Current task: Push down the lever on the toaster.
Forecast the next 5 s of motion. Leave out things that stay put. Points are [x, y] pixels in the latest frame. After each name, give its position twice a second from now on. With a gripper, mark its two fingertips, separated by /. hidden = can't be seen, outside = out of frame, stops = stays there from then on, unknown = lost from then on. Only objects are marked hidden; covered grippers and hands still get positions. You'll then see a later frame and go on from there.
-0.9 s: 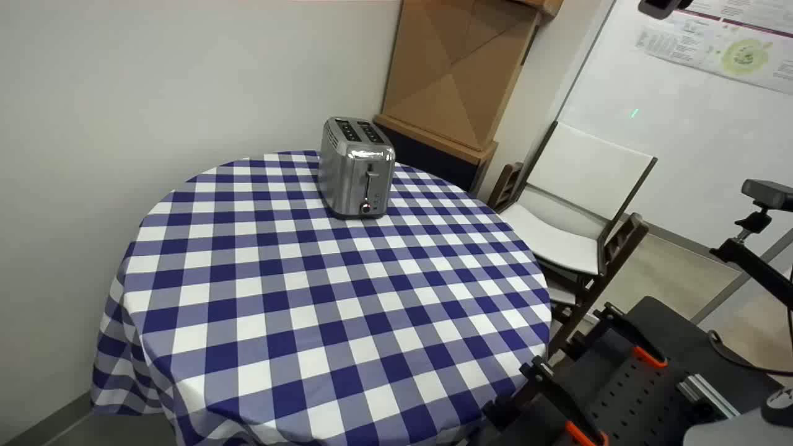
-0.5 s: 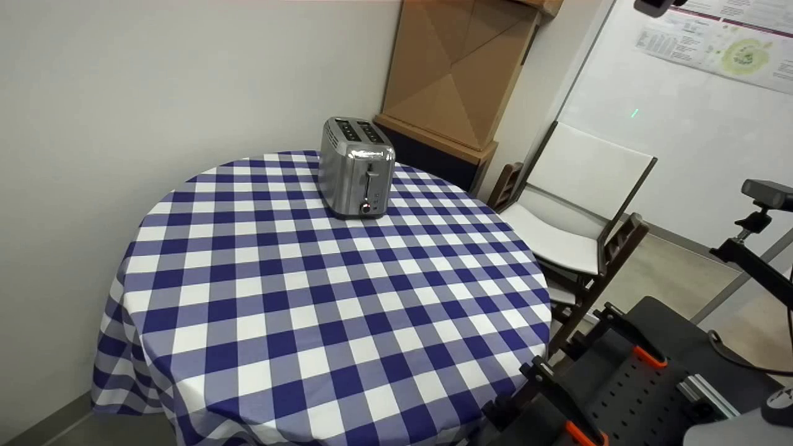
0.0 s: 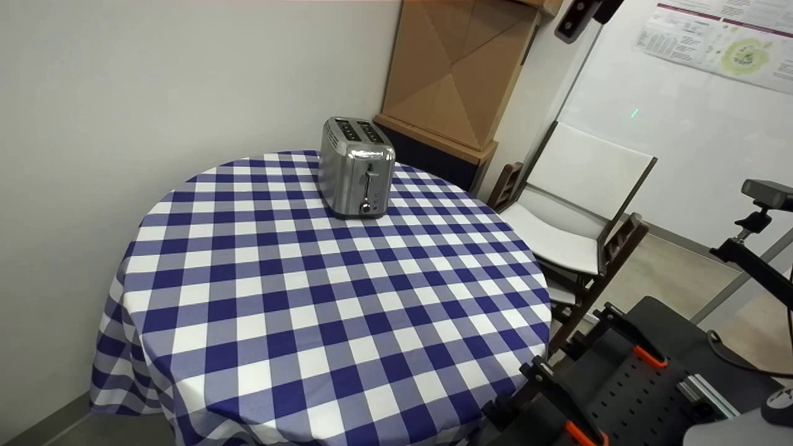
toaster lever: [372, 173] [372, 173] [372, 173] [372, 173] [372, 173] [371, 174] [368, 177] [367, 194] stops
gripper: [594, 18]/[561, 36] [527, 61]/[493, 75] [474, 87]/[460, 95] [431, 110]/[431, 110] [397, 135]/[397, 136] [379, 152]/[379, 152] [369, 168]/[369, 168] [366, 187]/[366, 187] [368, 191]/[368, 191] [365, 182]/[365, 183] [392, 144]/[386, 145]

